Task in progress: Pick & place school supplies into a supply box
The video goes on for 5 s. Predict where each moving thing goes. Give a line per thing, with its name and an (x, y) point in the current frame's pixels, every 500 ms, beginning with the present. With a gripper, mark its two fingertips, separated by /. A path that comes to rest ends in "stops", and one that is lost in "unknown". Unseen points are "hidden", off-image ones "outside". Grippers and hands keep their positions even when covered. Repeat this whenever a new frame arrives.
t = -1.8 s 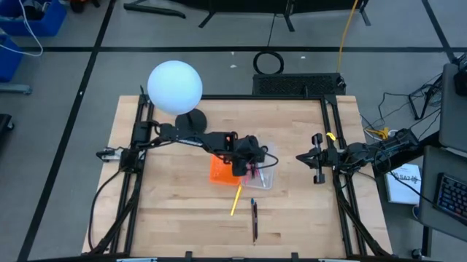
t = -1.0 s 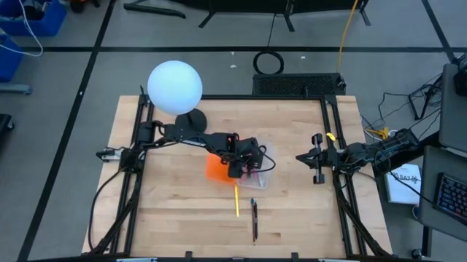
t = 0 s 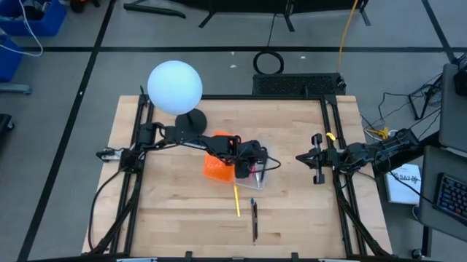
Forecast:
robot's left gripper: (254, 162)/(254, 162) (253, 154)/(251, 155) (228, 156)/(228, 156) (218, 167)/(218, 167) (223, 182)/(223, 182) (226, 185)/(226, 185) (229, 180)/(229, 181) (233, 175)/(233, 175) (209, 153)/(209, 153) (195, 147)/(195, 148) (195, 147)/(195, 147)
robot's right gripper: (295, 158)/(295, 158) (295, 158)/(295, 158) (295, 159)/(295, 159) (295, 159)/(295, 159) (295, 159)/(295, 159) (295, 159)/(295, 159) (295, 159)/(295, 159) (294, 159)/(294, 159) (294, 159)/(294, 159) (294, 156)/(294, 156) (257, 191)/(257, 191)

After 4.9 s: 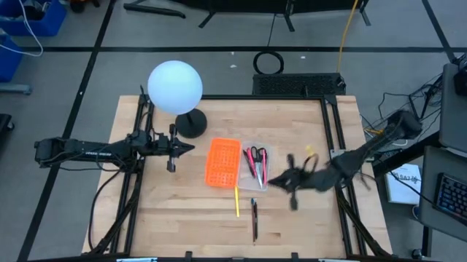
robot's left gripper: (195, 147)/(195, 147) (194, 136)/(194, 138) (188, 123)/(189, 124) (189, 124)/(189, 125) stops
robot's right gripper: (268, 181)/(268, 181) (233, 185)/(233, 185) (232, 201)/(232, 201) (228, 202)/(233, 200) (234, 208)/(239, 207) (227, 210)/(233, 208) (240, 209)/(245, 205) (246, 207)/(249, 203) (251, 210)/(255, 206) (251, 211)/(252, 210) (242, 211)/(242, 211)

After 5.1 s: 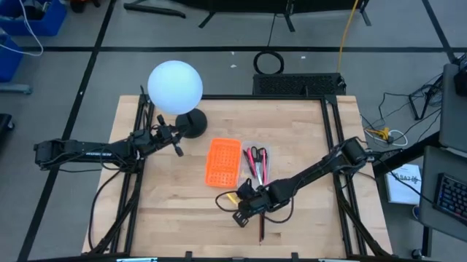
yellow pen: (239, 205) hidden (252, 165) stops
robot's left gripper: (189, 125)/(190, 127) (189, 125)/(190, 127) (189, 125)/(190, 127) (189, 125)/(190, 127) (189, 125)/(190, 127) (189, 125)/(190, 127) (190, 126)/(191, 128) (195, 142)/(195, 144) (197, 136)/(197, 138) (198, 140)/(198, 142) (194, 140)/(194, 140)
robot's right gripper: (239, 210)/(240, 210) (239, 187)/(239, 187) (251, 178)/(252, 178) (250, 169)/(251, 169) (247, 166)/(251, 166) (256, 150)/(259, 147) (255, 157)/(256, 156) (258, 164)/(258, 164) (268, 157)/(268, 157) (275, 146)/(275, 146) (279, 151)/(279, 151)

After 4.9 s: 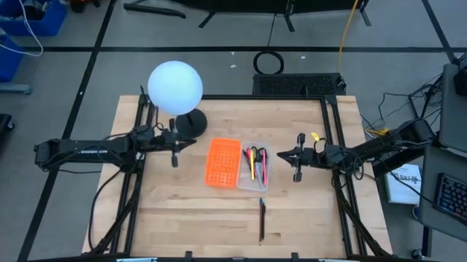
robot's left gripper: (197, 140)/(197, 141) (186, 140)/(186, 140) (185, 142)/(185, 142) (207, 156)/(207, 157) (243, 182)/(242, 185) (266, 205)/(263, 209) (266, 196)/(262, 201) (268, 197)/(264, 201) (262, 201)/(256, 204) (264, 200)/(259, 201) (265, 200)/(259, 201)
robot's right gripper: (276, 152)/(276, 152) (286, 146)/(286, 146) (291, 148)/(291, 148) (292, 147)/(292, 147) (292, 147)/(292, 147) (291, 152)/(291, 152) stops

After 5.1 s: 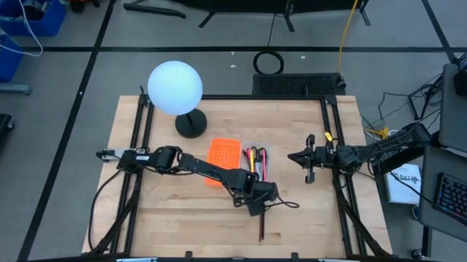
robot's left gripper: (265, 199)/(259, 201) (262, 202)/(256, 204) (254, 202)/(248, 204) (252, 202)/(246, 204) (268, 205)/(262, 207) (254, 191)/(253, 192) (220, 180)/(220, 180) (195, 157)/(195, 157) (191, 155)/(191, 156) (190, 148)/(191, 149) (190, 147)/(190, 149)
robot's right gripper: (288, 155)/(288, 155) (288, 155)/(288, 155) (288, 155)/(288, 155) (288, 155)/(288, 155) (288, 155)/(288, 155) (288, 155)/(288, 155) (287, 156)/(287, 156) (285, 158)/(285, 158) (284, 152)/(284, 152) (251, 189)/(251, 189) (257, 208)/(257, 208)

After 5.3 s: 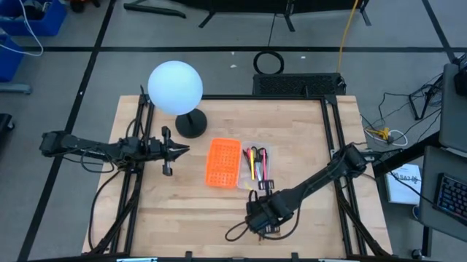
brown pencil with blue cap: (260, 220) (260, 220) (260, 220) (260, 220) (267, 219) (272, 218) (273, 216) (267, 214) (257, 205) (248, 178) (249, 163)
black pen: (263, 221) (263, 221) (263, 221) (263, 221) (274, 219) (279, 218) stops
robot's right gripper: (263, 204)/(263, 204) (265, 200)/(265, 200) (256, 209)/(258, 208) (258, 203)/(263, 200) (262, 203)/(267, 201) (263, 202)/(266, 201) (264, 201)/(265, 200) (255, 195)/(256, 194) (245, 195)/(245, 195) (244, 155)/(245, 155) (248, 147)/(249, 147)

